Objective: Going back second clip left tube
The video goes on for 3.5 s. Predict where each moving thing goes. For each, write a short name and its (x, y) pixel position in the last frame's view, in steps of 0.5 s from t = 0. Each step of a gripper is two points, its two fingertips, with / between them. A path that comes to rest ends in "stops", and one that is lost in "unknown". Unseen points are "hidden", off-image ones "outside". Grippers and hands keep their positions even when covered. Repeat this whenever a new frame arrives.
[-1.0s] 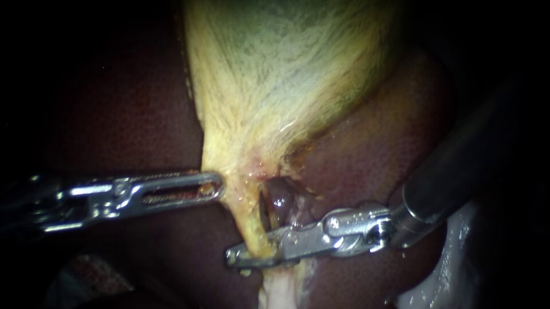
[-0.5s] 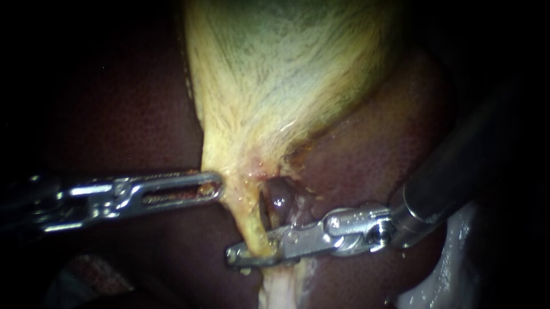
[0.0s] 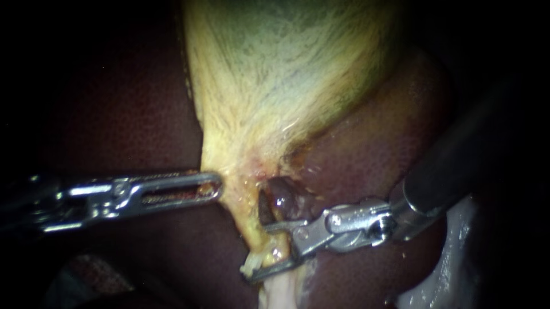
white surgical clip: (260, 258) (257, 257) (250, 255) (252, 249) (259, 245) (253, 251) (254, 250) (258, 246)
left gripper: (223, 187)/(220, 183) (223, 187)/(220, 183) (224, 187)/(221, 182) (224, 186)/(221, 182) (223, 186)/(221, 182) (224, 186)/(221, 182) (229, 185)/(227, 180) (249, 182)/(247, 178)
right gripper: (251, 232)/(245, 278) (251, 226)/(243, 273) (231, 235)/(235, 282) (236, 228)/(241, 277) (278, 202)/(278, 254) (315, 185)/(325, 238) (329, 171)/(337, 226) (330, 172)/(338, 227)

